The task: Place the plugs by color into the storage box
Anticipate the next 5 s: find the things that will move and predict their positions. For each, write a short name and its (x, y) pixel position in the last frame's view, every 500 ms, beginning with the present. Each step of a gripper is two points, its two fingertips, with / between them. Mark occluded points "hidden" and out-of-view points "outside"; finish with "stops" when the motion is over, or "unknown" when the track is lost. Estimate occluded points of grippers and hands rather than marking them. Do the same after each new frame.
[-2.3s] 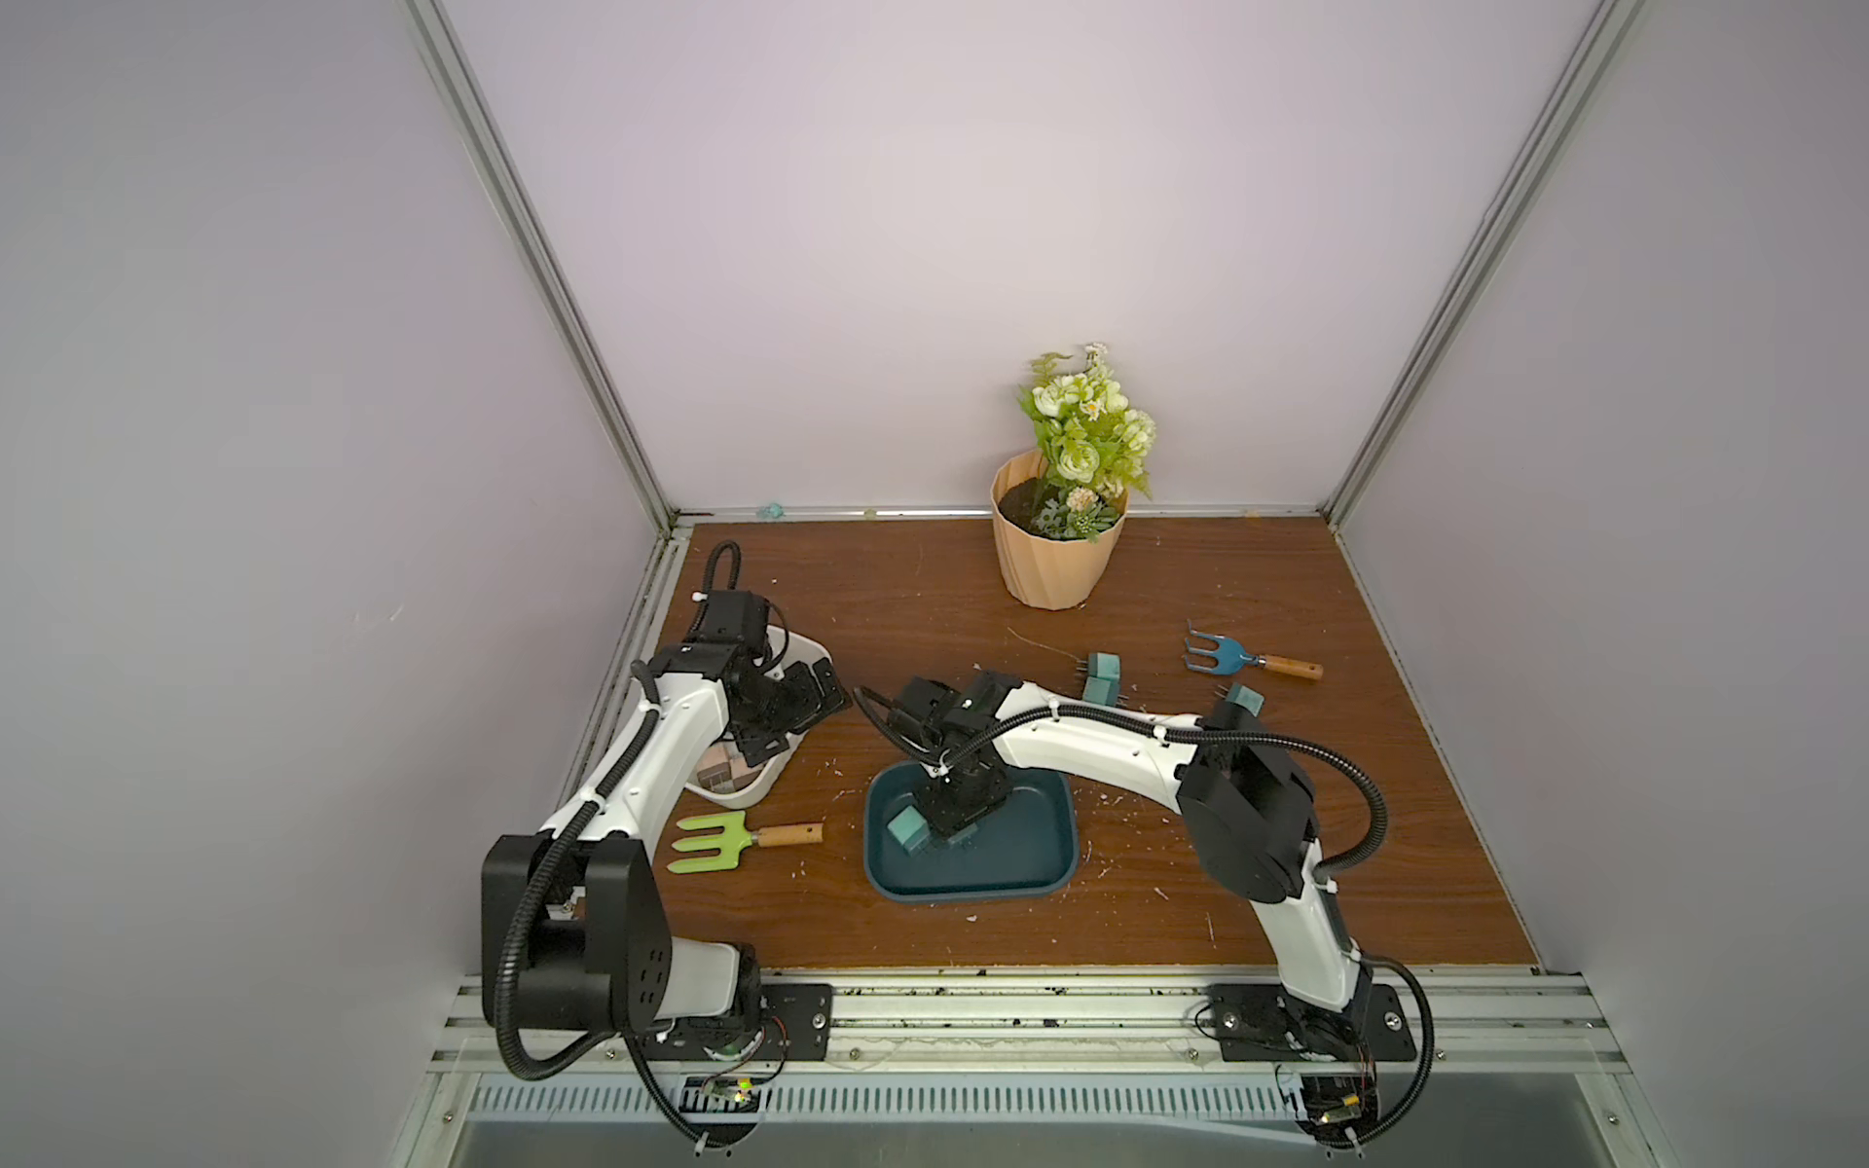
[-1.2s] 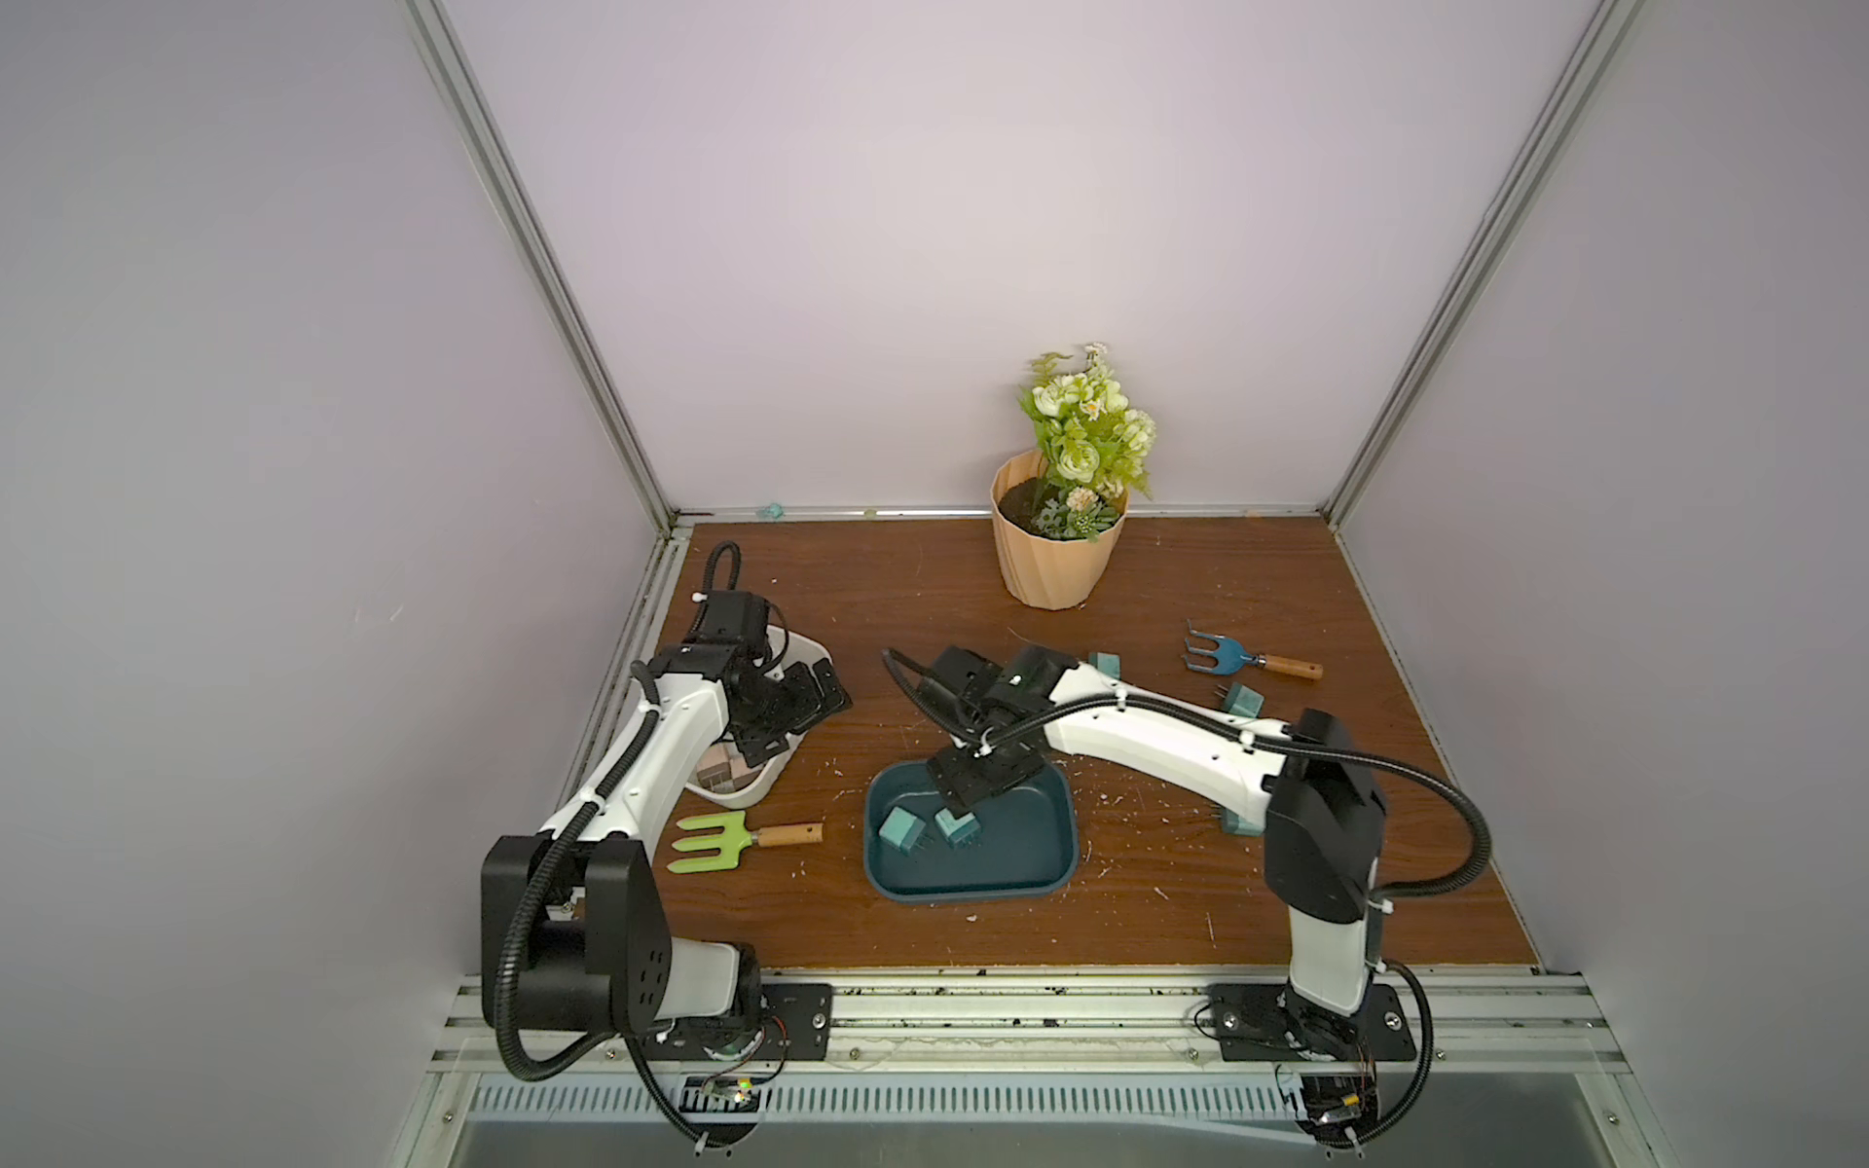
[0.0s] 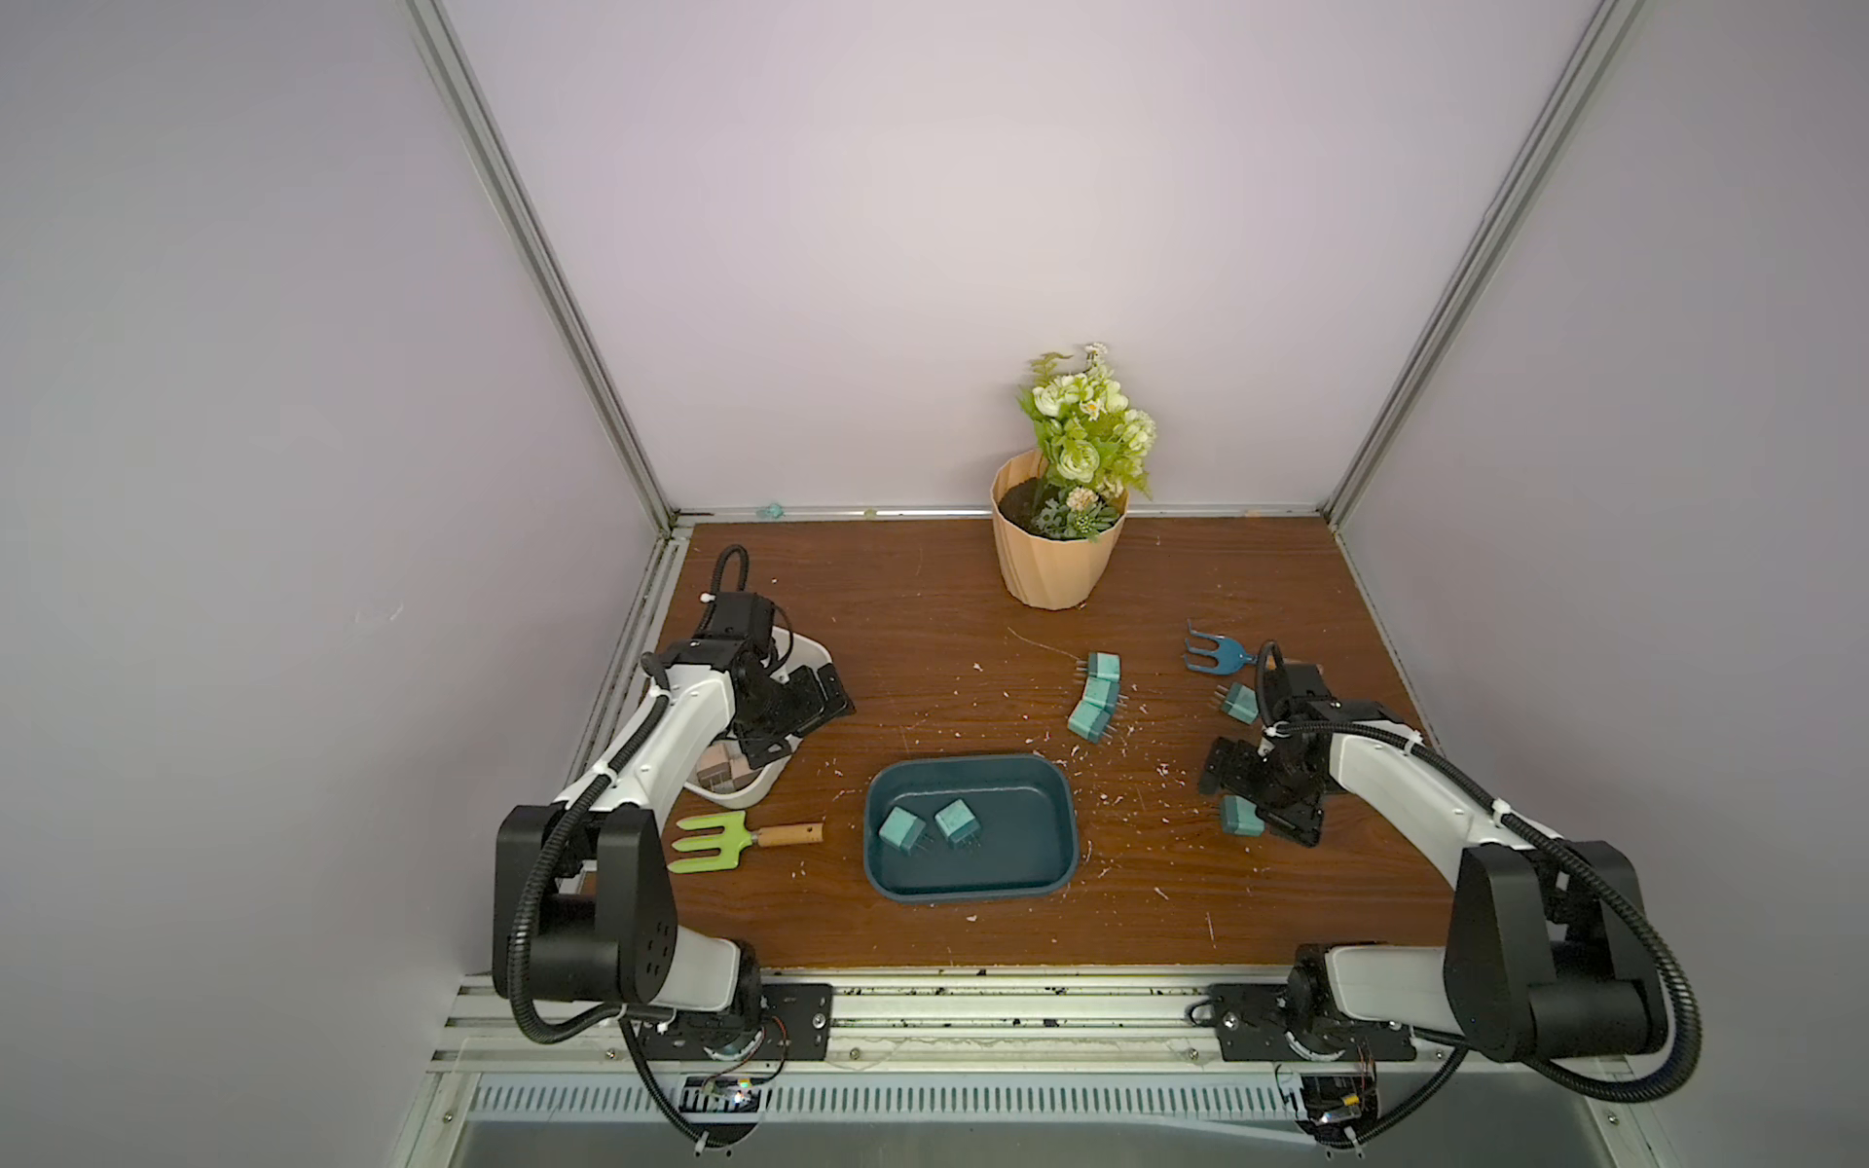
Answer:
teal plug: (1241, 815) (1206, 793) (1171, 779) (1157, 774) (1159, 776) (1159, 780) (1096, 753) (1025, 795) (1006, 823) stops
right gripper: (1212, 785)/(1300, 838) (1171, 767)/(1254, 803) (1136, 736)/(1222, 759) (1134, 733)/(1219, 750) (1138, 760)/(1203, 775) (1142, 774)/(1183, 783) (1079, 749)/(1119, 751) (1006, 798)/(1047, 787) (984, 826)/(1031, 809) (976, 819)/(1038, 797) (1031, 768)/(1104, 754)

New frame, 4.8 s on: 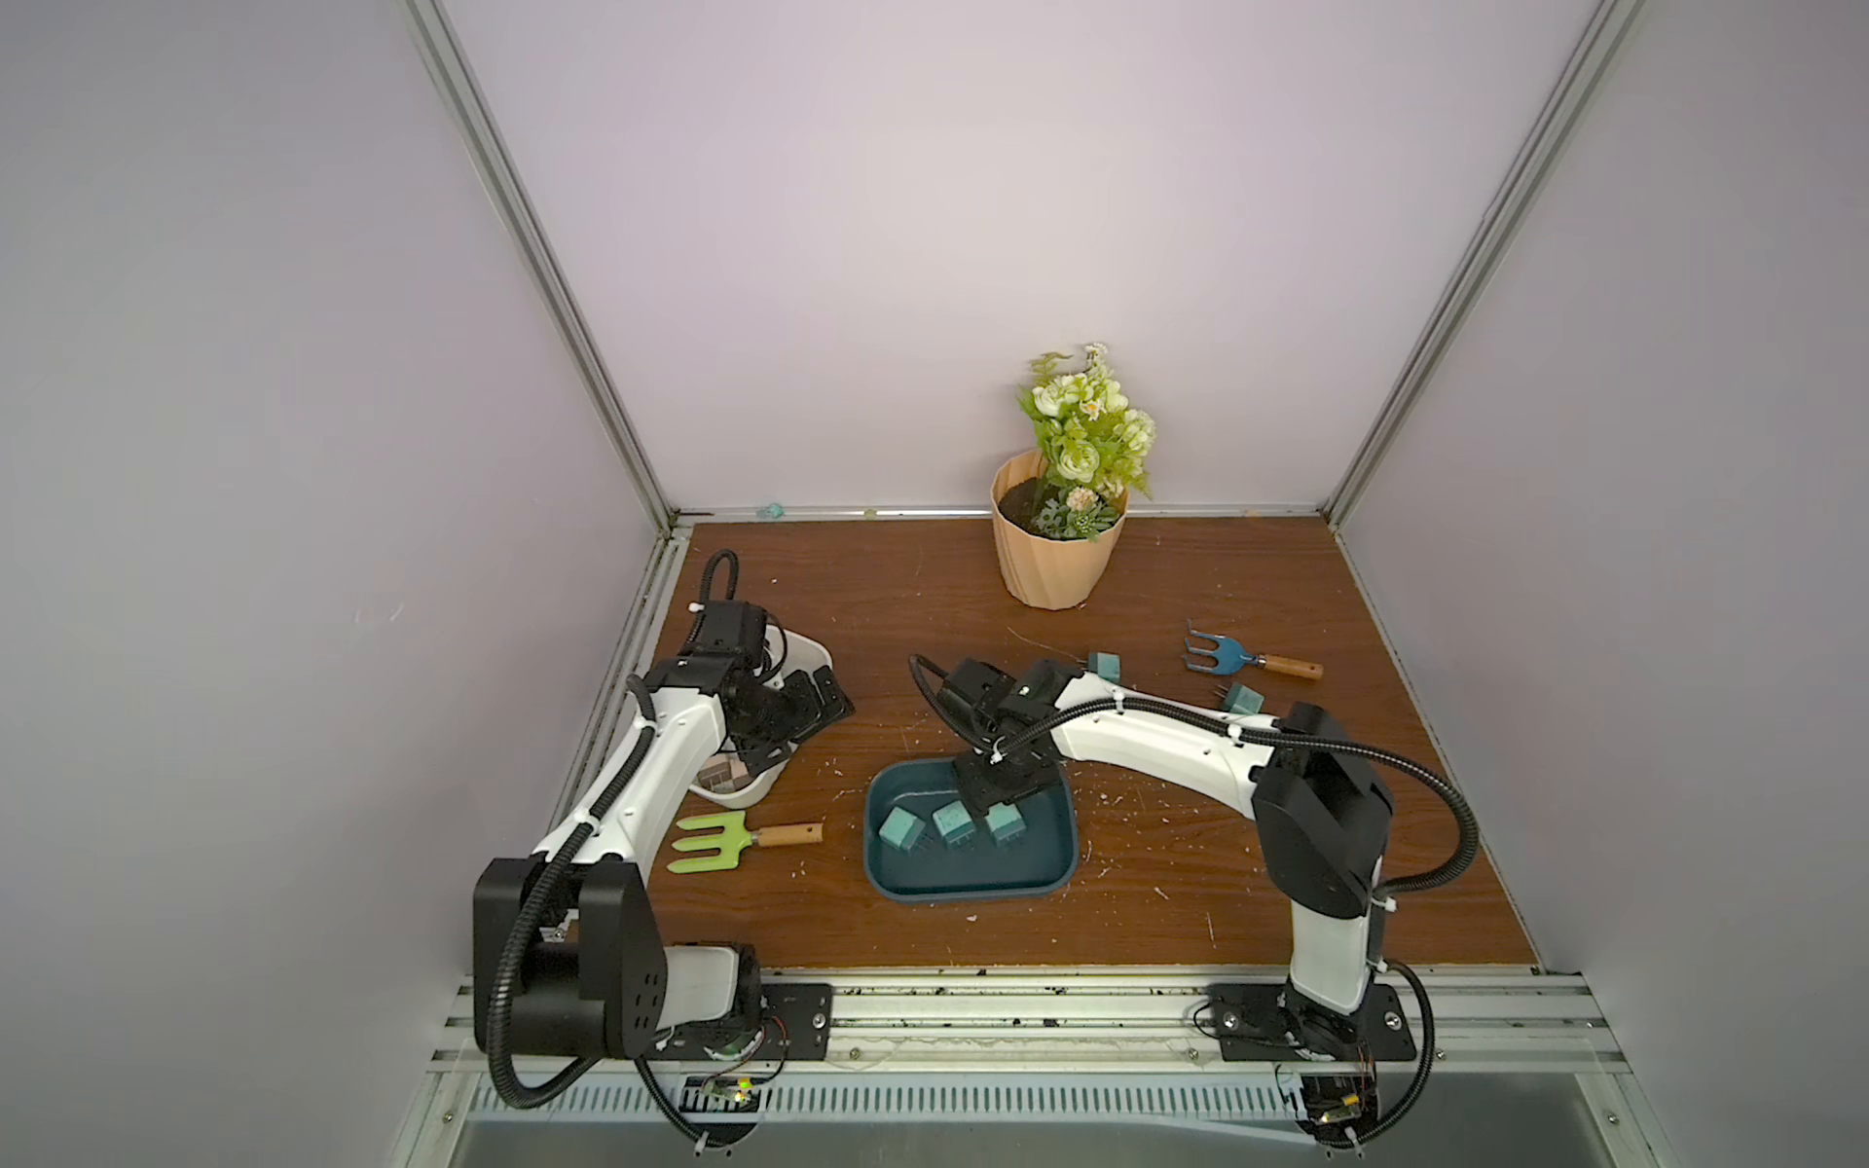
teal plug: (1241, 704) (1241, 704) (1241, 704) (1237, 710) (1227, 735) (1219, 753) (1215, 752) (1212, 750) (1212, 750) (1190, 756) (1186, 759)
right gripper: (972, 809)/(1040, 783) (1120, 708)/(1201, 711) (1177, 671)/(1259, 688) (1190, 669)/(1267, 692) (1177, 703)/(1261, 726) (1179, 728)/(1272, 758) (1179, 737)/(1268, 772) (1171, 742)/(1256, 774) (1174, 731)/(1256, 749) (1149, 735)/(1226, 745) (1148, 744)/(1224, 747)

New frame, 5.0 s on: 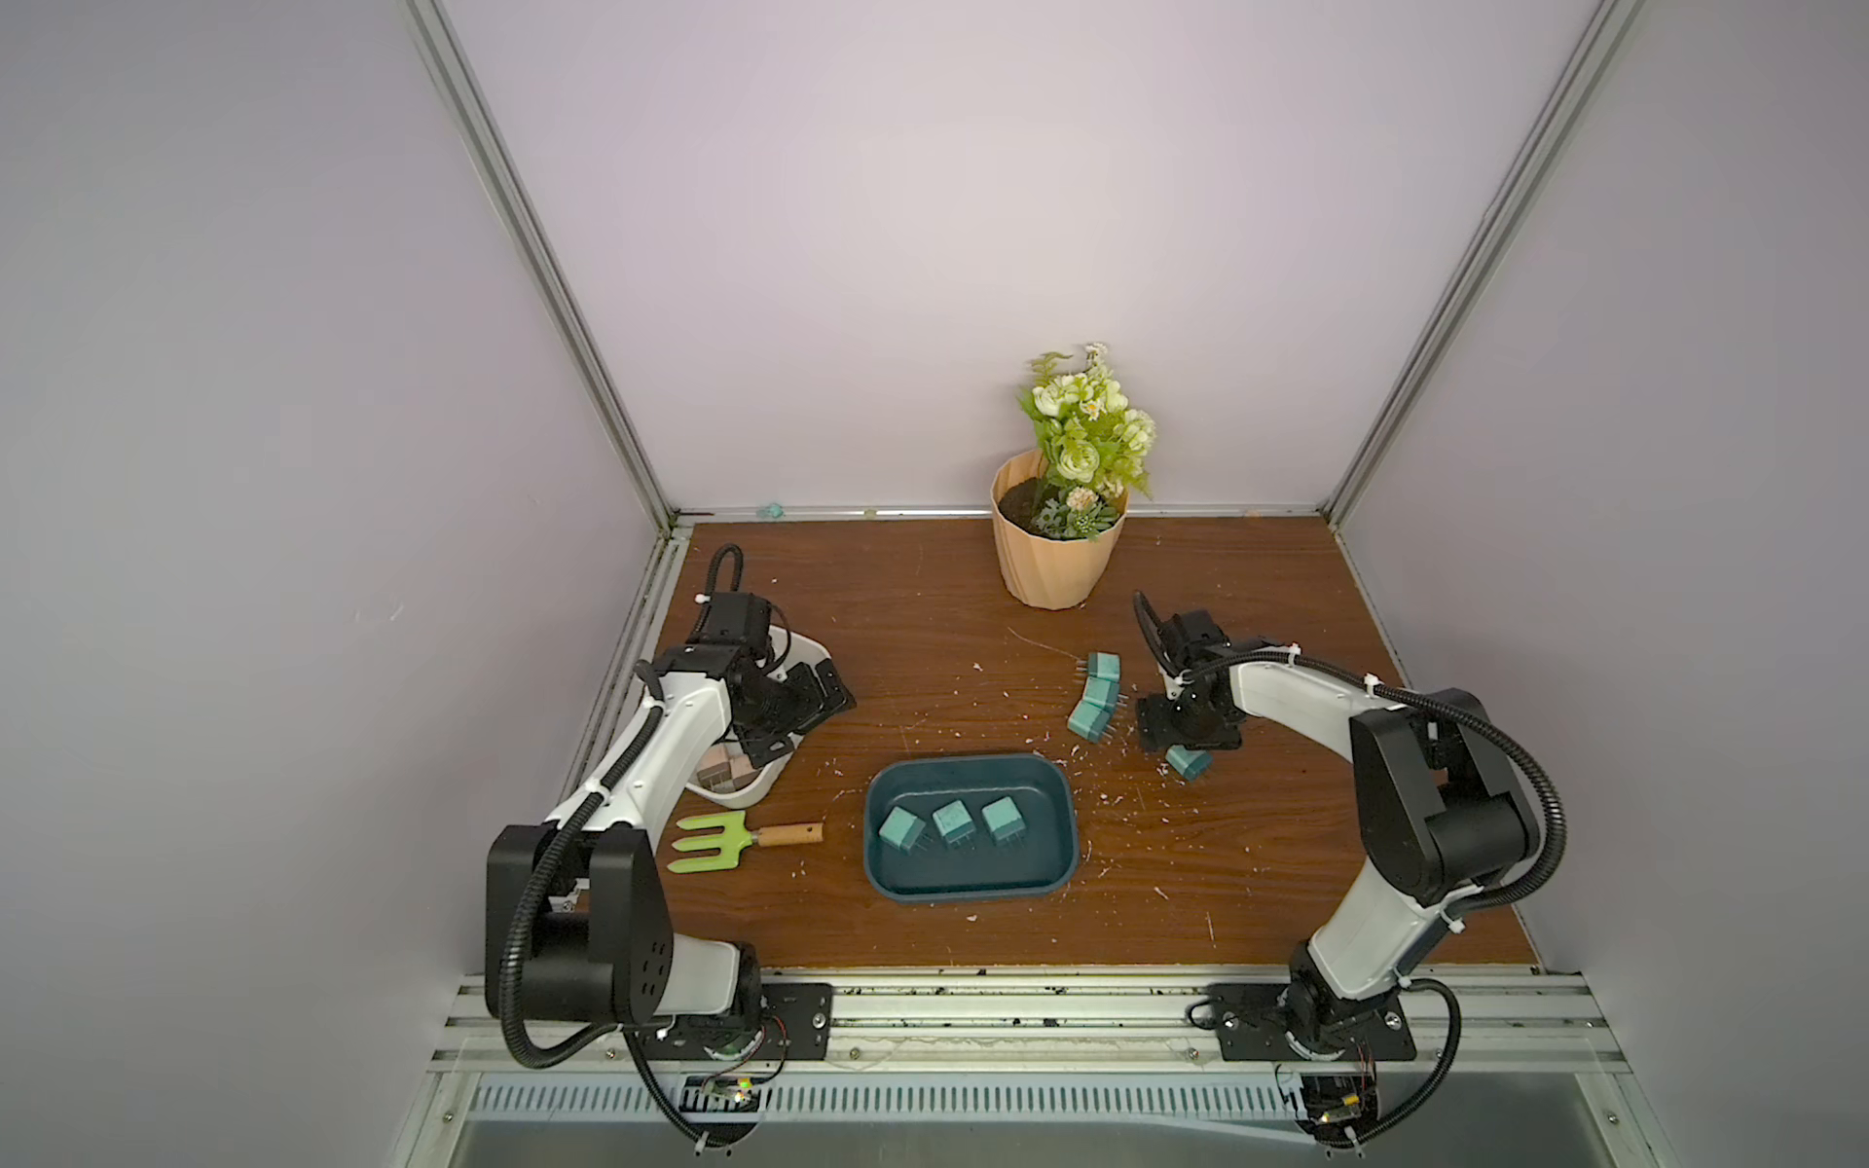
teal plug: (1186, 759) (1181, 764) (1180, 775) (1112, 751) hidden hidden hidden (951, 870) stops
right gripper: (1148, 745)/(1224, 748) (1159, 762)/(1210, 758) (1162, 775)/(1204, 772) (1091, 754)/(1135, 749) (1023, 802)/(1065, 789) (957, 862)/(996, 841) (929, 882)/(977, 853) (952, 836)/(1015, 806) (1035, 717)/(1112, 697) (1047, 717)/(1121, 694) (1055, 716)/(1124, 695)

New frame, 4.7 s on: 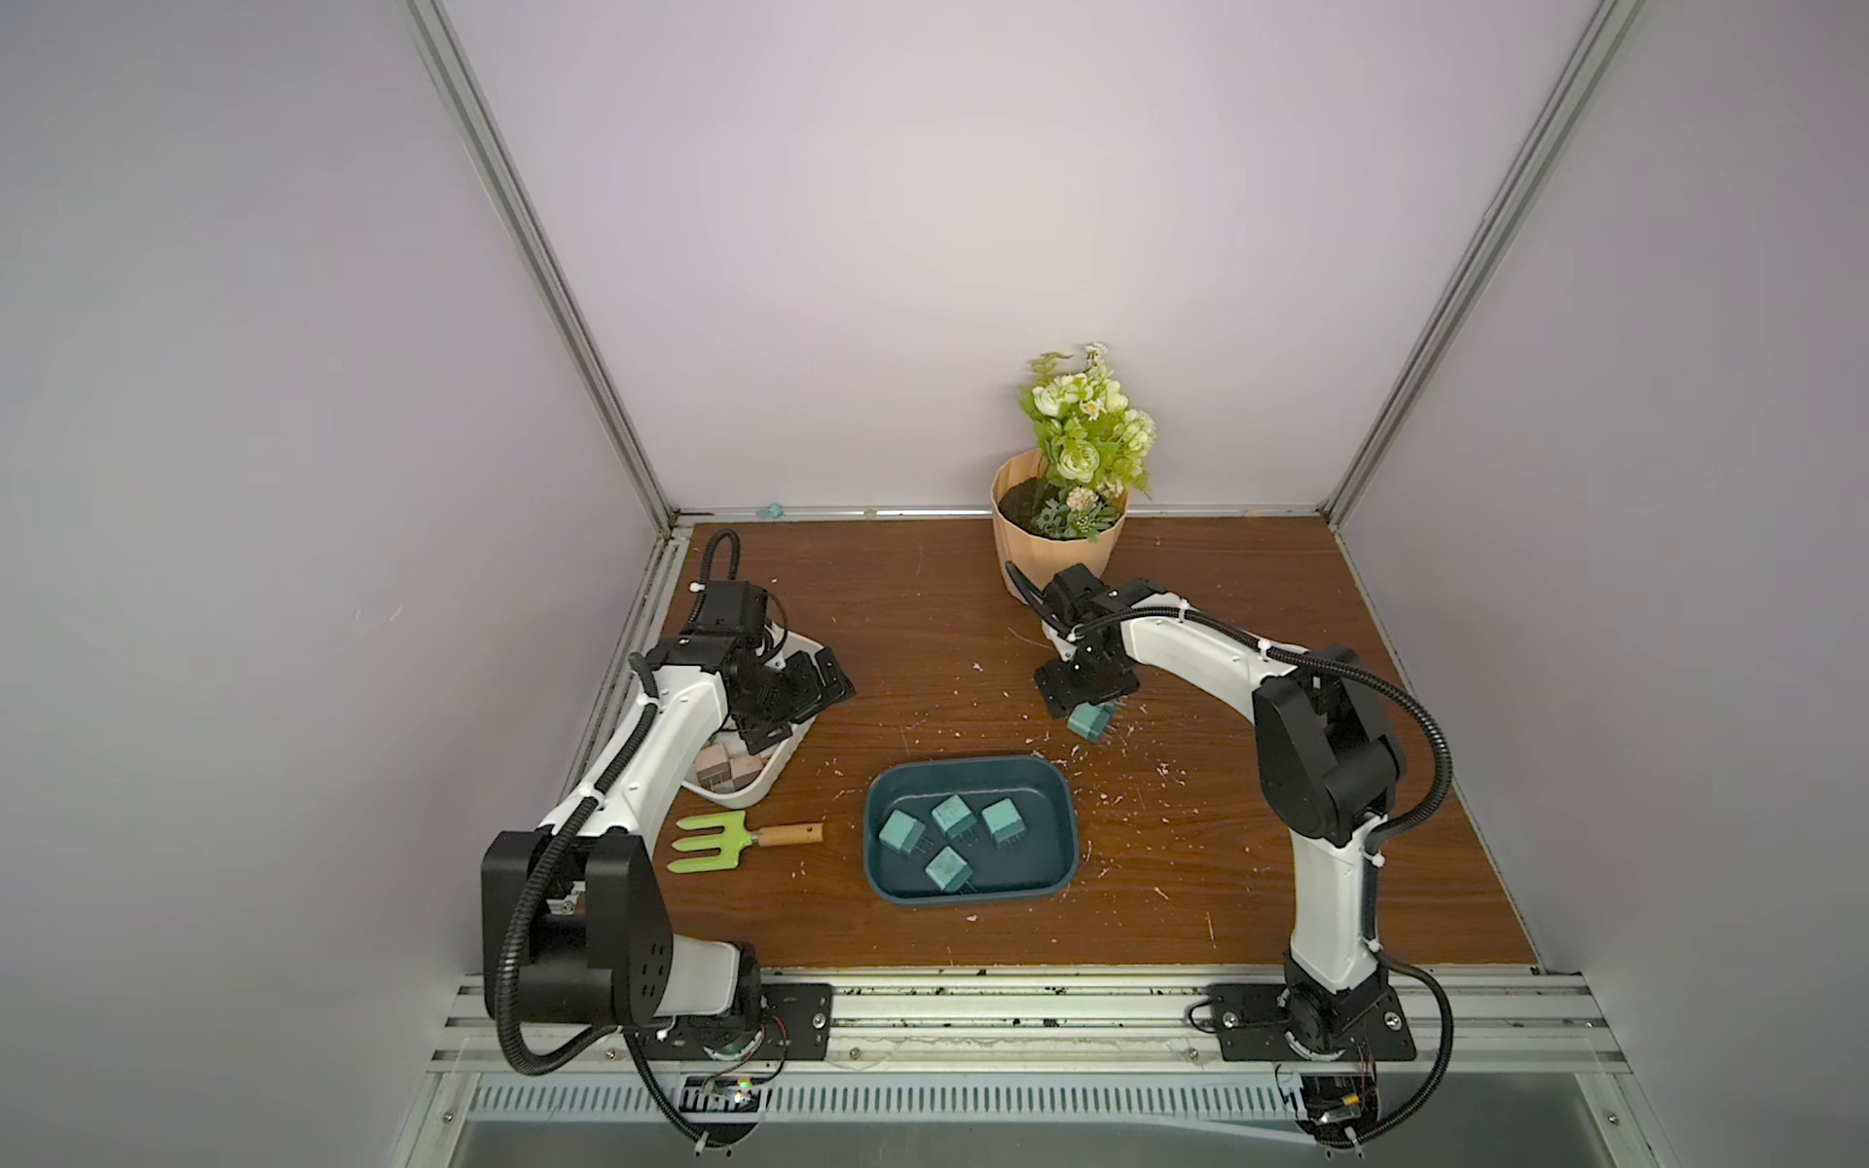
teal plug: (1089, 721) (1089, 721) (1088, 726) (1086, 730) (1072, 711) (1054, 710) hidden hidden (996, 864) stops
right gripper: (1051, 712)/(1124, 689) (1057, 718)/(1124, 698) (1064, 728)/(1116, 711) (1069, 736)/(1107, 721) (1062, 721)/(1095, 702) (1051, 724)/(1080, 701) (1019, 835)/(1057, 815) (1002, 867)/(1040, 847) (985, 857)/(1027, 848) (996, 820)/(1053, 794) (1063, 698)/(1136, 672)

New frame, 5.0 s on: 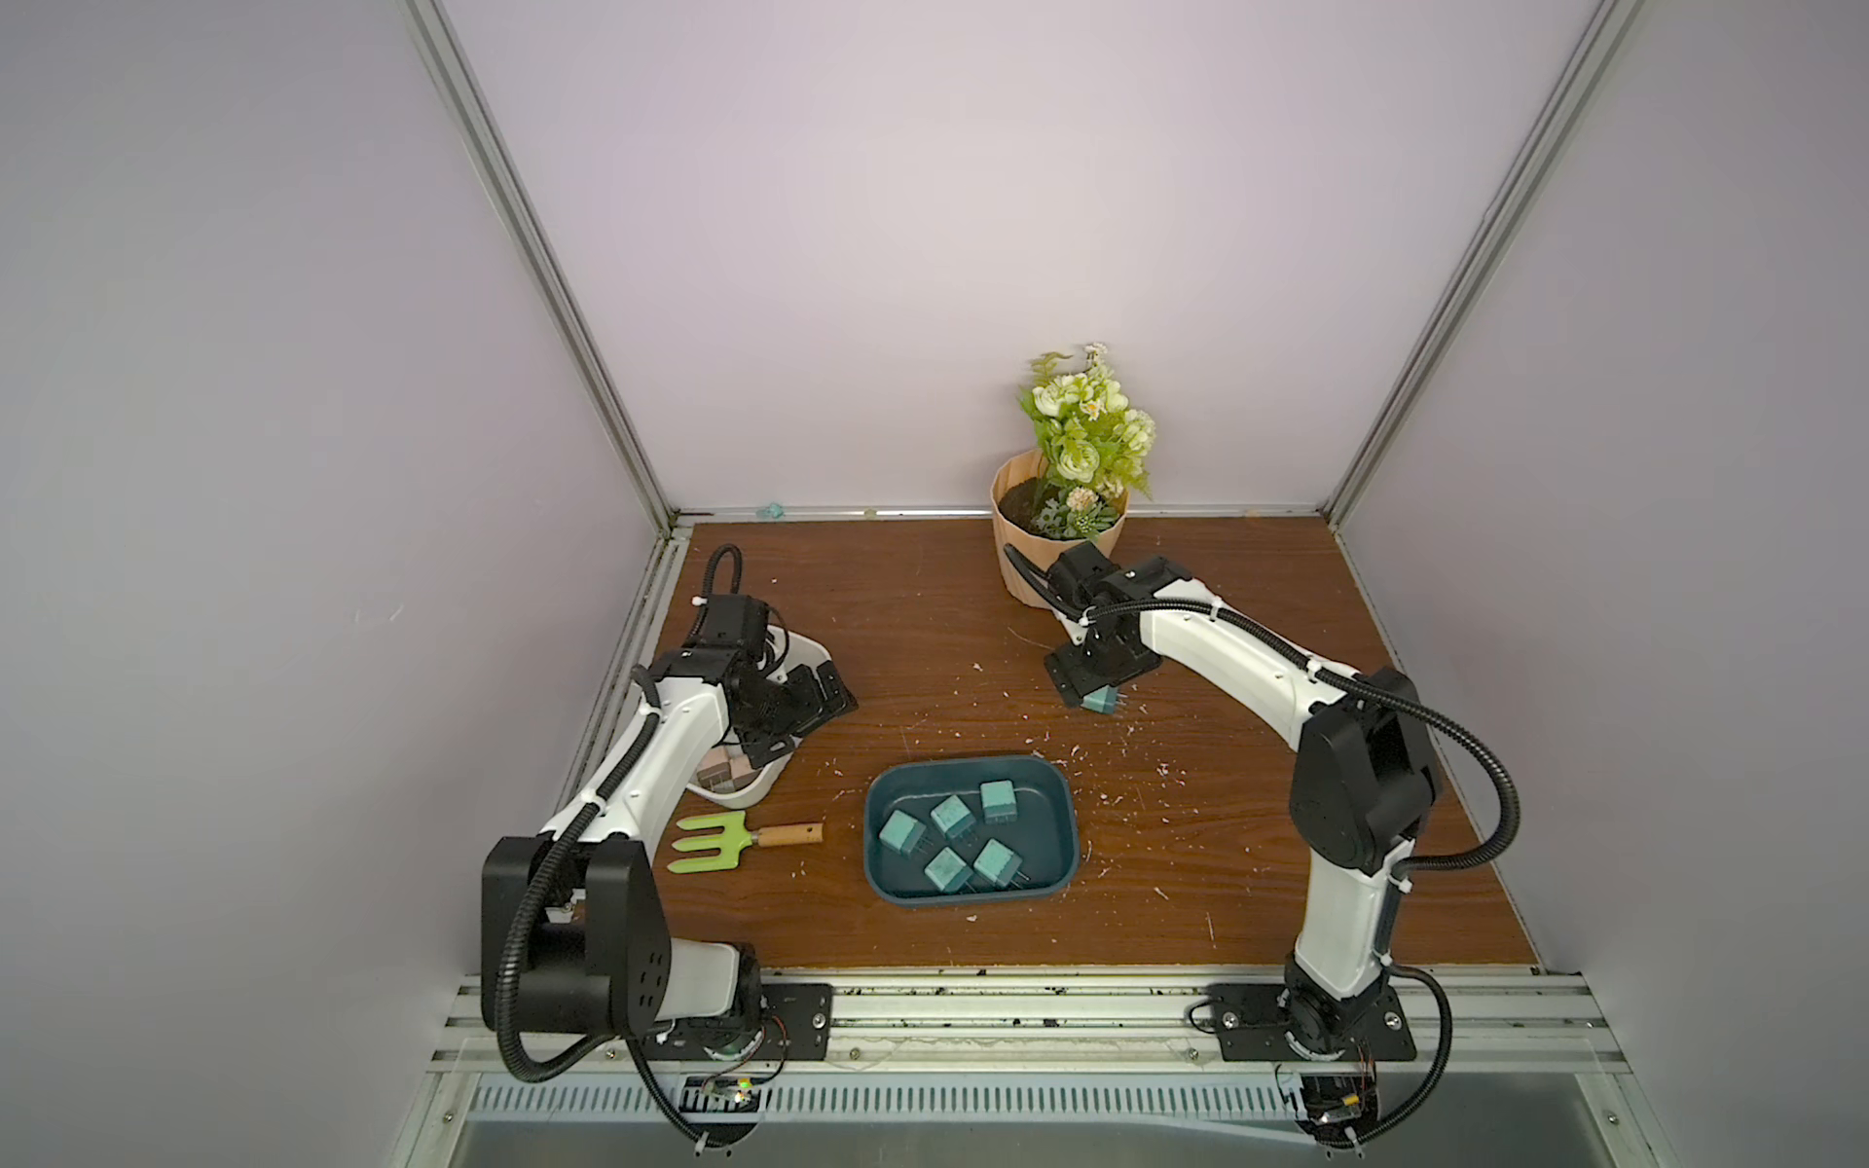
teal plug: (1098, 695) (1098, 695) hidden (1098, 704) (1098, 686) hidden hidden hidden hidden (1031, 832) (1031, 832)
right gripper: (1063, 698)/(1136, 672) (1069, 695)/(1139, 672) (1069, 718)/(1136, 695) (1078, 712)/(1118, 698) (1080, 695)/(1118, 680) (1051, 724)/(1089, 707) (1035, 780)/(1073, 762) (1019, 835)/(1057, 818) (1016, 835)/(1057, 818) (1005, 829)/(1057, 800) (975, 785)/(1034, 758)

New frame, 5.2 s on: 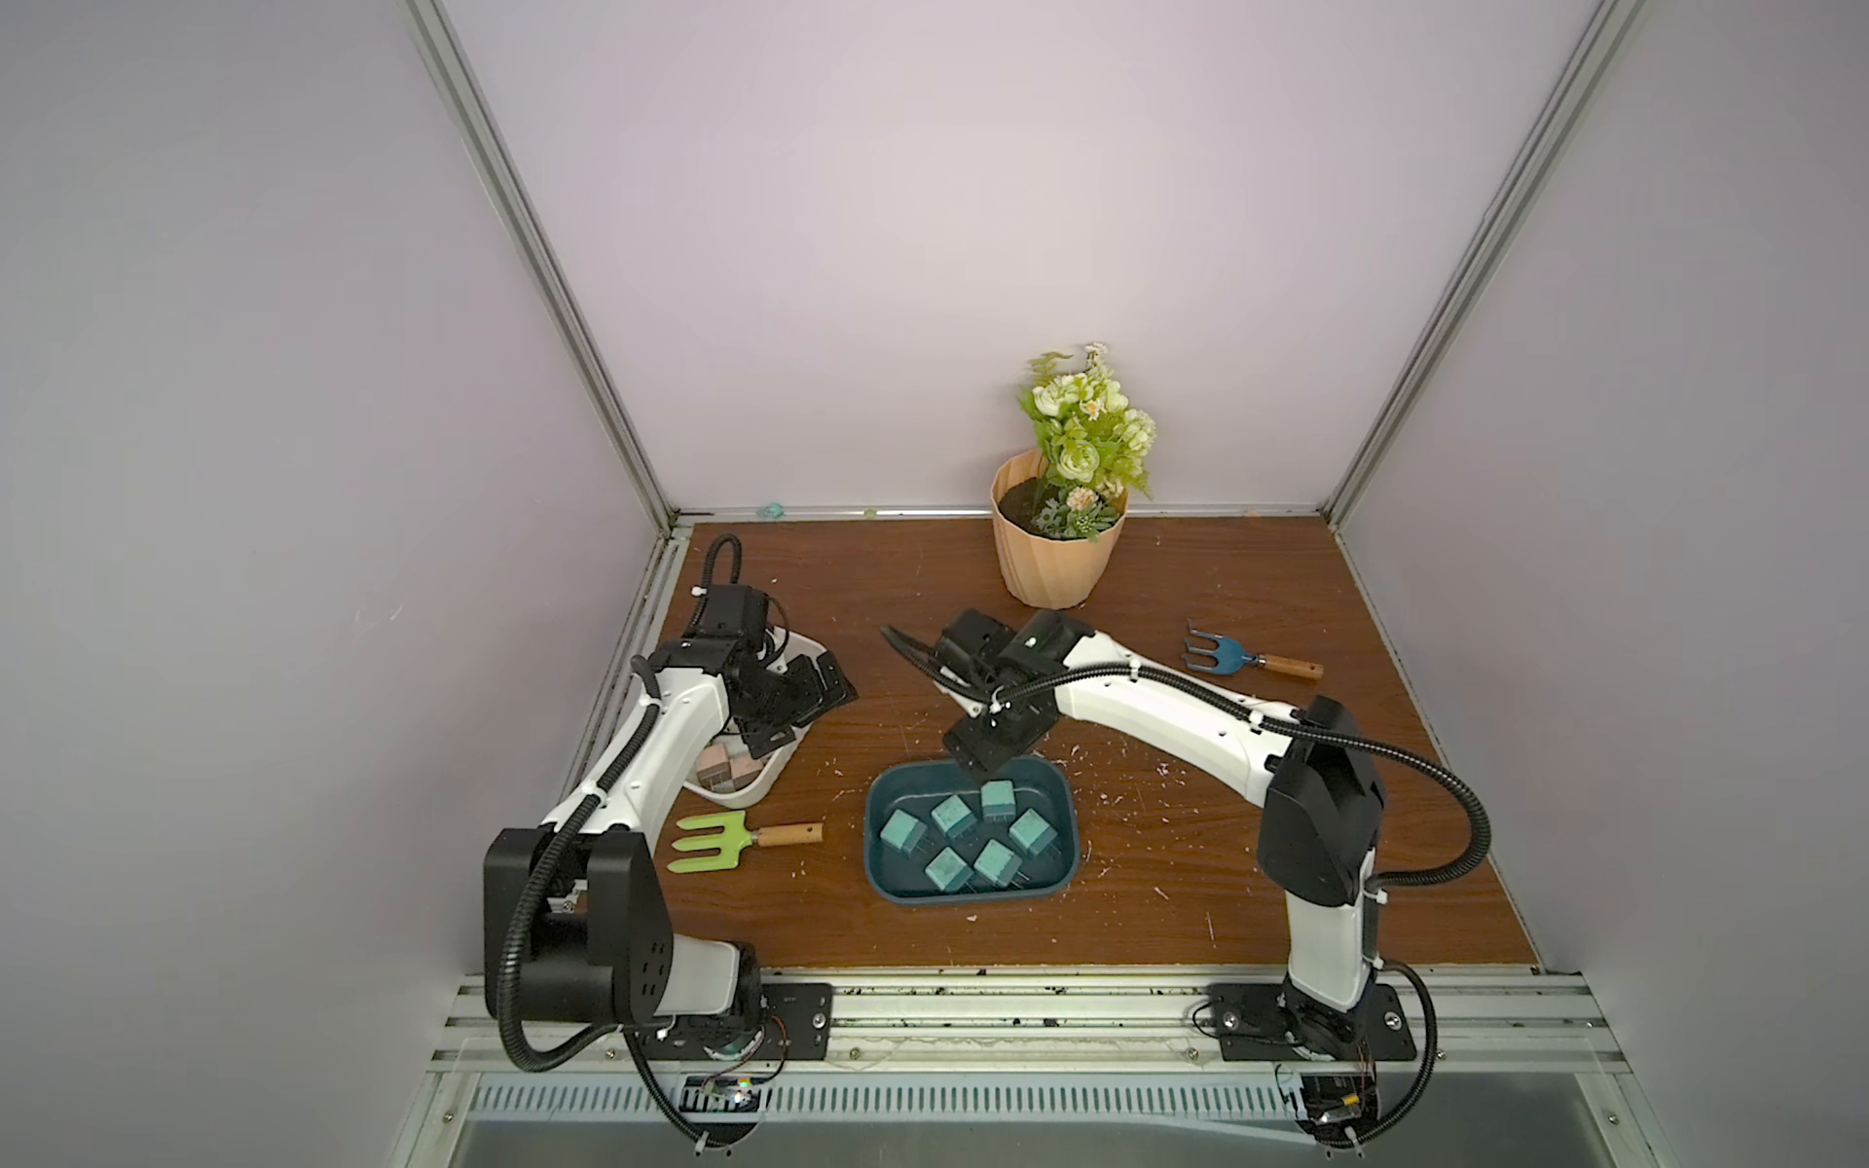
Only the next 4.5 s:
right gripper: (964, 768)/(1025, 742) (1068, 668)/(1144, 647) (1085, 644)/(1154, 630) (1079, 670)/(1146, 659) (1075, 691)/(1140, 680) (1074, 691)/(1139, 679) (1072, 686)/(1139, 675) (1070, 684)/(1136, 674) (1067, 685)/(1129, 679) (1064, 686)/(1121, 684)

